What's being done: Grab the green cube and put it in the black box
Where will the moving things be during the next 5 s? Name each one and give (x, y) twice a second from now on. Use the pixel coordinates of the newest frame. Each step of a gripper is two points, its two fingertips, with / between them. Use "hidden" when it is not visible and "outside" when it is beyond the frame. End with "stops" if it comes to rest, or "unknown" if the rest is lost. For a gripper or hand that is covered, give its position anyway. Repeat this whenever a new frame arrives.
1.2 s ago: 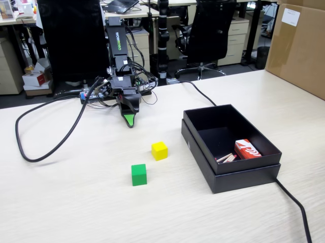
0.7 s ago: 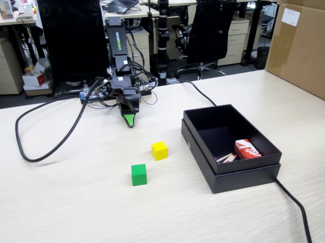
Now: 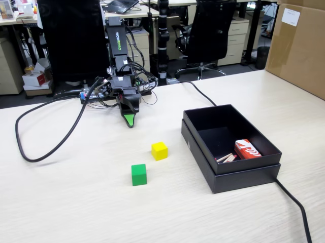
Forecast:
green cube: (139, 175) (139, 175) (139, 175) (139, 175) (139, 175) (139, 175) (139, 175) (139, 174) (139, 165) (141, 134) (207, 97)
black robot gripper: (131, 127)/(136, 112) (131, 127)/(136, 112) (131, 127)/(136, 112) (129, 124)/(133, 113) (130, 116)/(132, 112) (132, 137)/(133, 142) (134, 159)/(134, 171) (136, 169)/(135, 182) (138, 164)/(138, 174) (139, 134)/(140, 143) (203, 104)/(213, 103)

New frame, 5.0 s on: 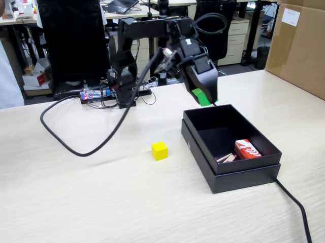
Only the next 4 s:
green cube: (207, 97) (207, 125) (205, 136) stops
black robot gripper: (203, 104)/(213, 103) (204, 129)/(212, 131) (202, 134)/(212, 137) (197, 117)/(212, 117) (167, 93)/(178, 83) (136, 105)/(139, 94) (133, 121)/(135, 114) (134, 127)/(136, 112) (135, 127)/(137, 112)

